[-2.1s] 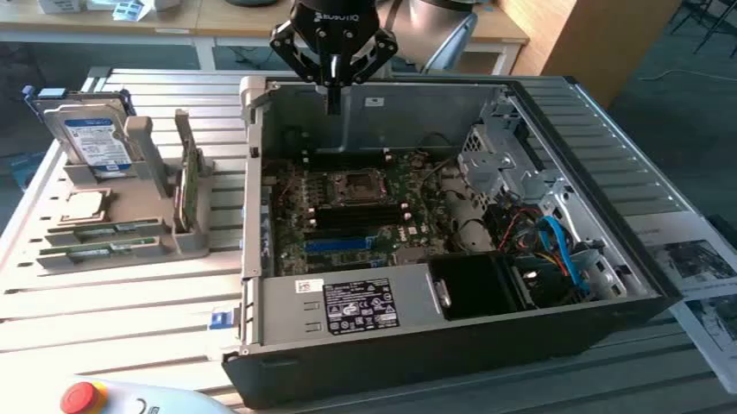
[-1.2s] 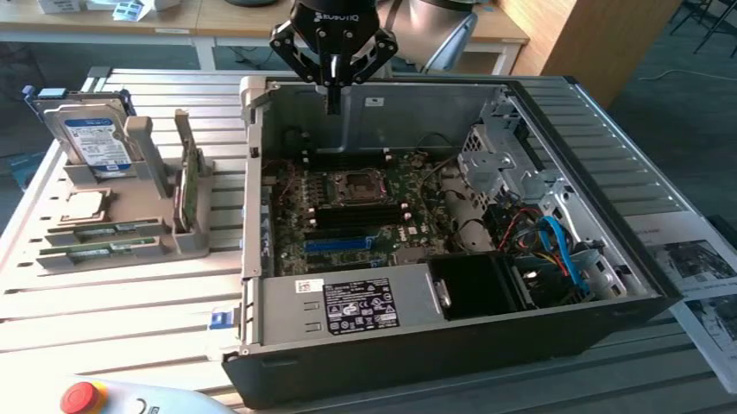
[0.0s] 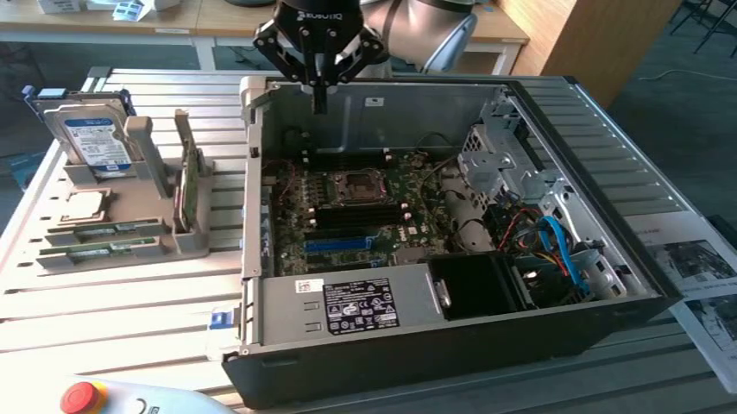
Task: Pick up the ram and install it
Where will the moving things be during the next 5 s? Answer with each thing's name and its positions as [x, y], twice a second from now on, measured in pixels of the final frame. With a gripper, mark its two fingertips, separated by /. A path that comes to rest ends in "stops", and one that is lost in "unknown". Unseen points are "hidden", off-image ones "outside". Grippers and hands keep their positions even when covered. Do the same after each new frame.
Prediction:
gripper: [317, 110]/[317, 110] [303, 110]/[303, 110] [289, 110]/[288, 110] [274, 110]/[273, 110] [256, 109]/[256, 109] [237, 109]/[236, 109] [217, 108]/[216, 108] [196, 107]/[196, 107] [177, 107]/[177, 107] [158, 106]/[157, 106] [139, 106]/[138, 106]

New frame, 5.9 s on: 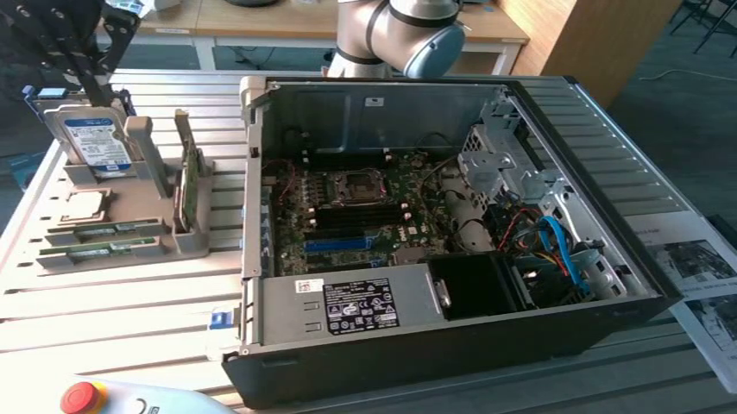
gripper: [105, 104]/[104, 104] [87, 104]/[86, 104] [71, 103]/[70, 103] [66, 103]/[65, 103] stops

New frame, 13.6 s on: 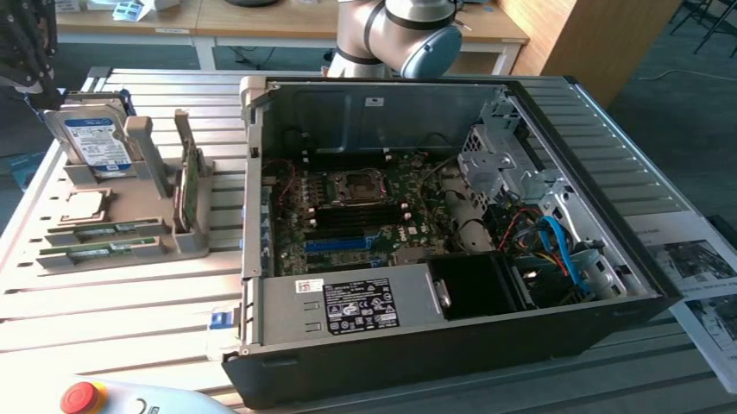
gripper: [54, 110]/[54, 110] [54, 110]/[53, 110] [54, 110]/[53, 110] [54, 110]/[54, 110] [54, 110]/[54, 110] [55, 111]/[55, 112] [58, 116]/[58, 117] [62, 123]/[61, 123] [65, 129]/[65, 129] [69, 135]/[69, 136] [72, 141]/[72, 142]

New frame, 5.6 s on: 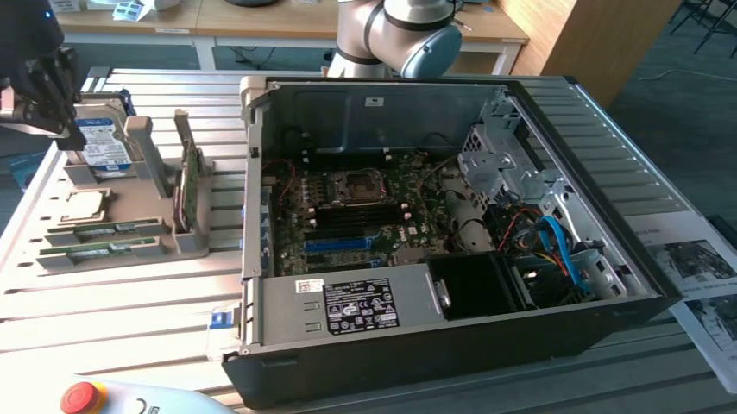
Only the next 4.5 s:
gripper: [76, 148]/[76, 149] [79, 154]/[79, 154] [82, 159]/[82, 159] [85, 164]/[85, 164] [88, 169]/[87, 169] [90, 173]/[90, 173] [92, 177]/[92, 177] stops

